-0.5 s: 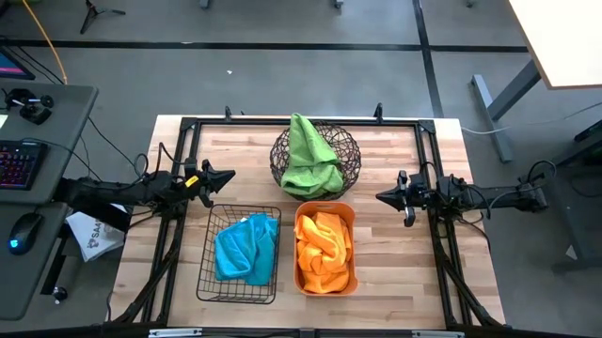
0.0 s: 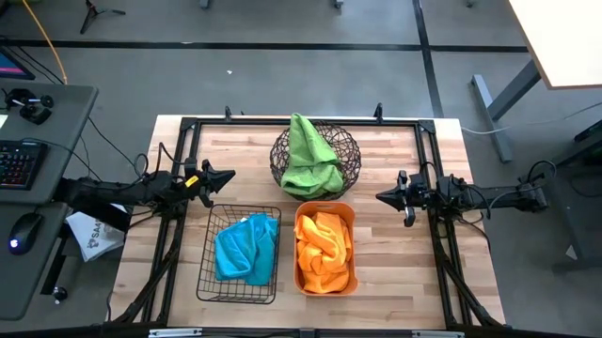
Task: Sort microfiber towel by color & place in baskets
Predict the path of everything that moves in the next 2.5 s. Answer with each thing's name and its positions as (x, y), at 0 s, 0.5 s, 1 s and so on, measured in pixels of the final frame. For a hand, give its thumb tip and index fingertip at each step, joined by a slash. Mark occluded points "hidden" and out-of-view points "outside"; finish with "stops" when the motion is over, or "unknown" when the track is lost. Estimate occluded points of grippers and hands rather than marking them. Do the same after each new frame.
human hand: outside outside (1, 252)/(20, 234) (1, 239)/(20, 218) stops

